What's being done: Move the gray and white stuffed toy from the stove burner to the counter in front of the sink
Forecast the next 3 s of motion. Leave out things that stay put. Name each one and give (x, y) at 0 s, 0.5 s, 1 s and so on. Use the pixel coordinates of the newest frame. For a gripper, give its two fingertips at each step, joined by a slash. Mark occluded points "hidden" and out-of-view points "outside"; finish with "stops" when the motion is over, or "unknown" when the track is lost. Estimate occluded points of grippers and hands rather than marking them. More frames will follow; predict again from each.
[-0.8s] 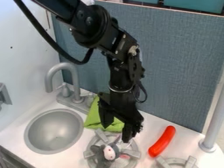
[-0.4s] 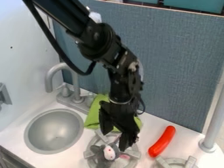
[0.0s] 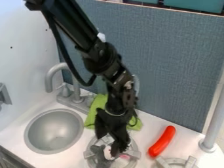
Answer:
gray and white stuffed toy: (107, 155) (103, 155) (100, 155) (86, 152) (64, 146) (61, 155) (65, 158)
black robot gripper: (99, 138)/(114, 156) (99, 143)/(112, 158) (99, 147)/(110, 160) (85, 145)/(96, 157) (61, 139)/(74, 149) (57, 149)/(71, 158) (61, 150)/(77, 159)

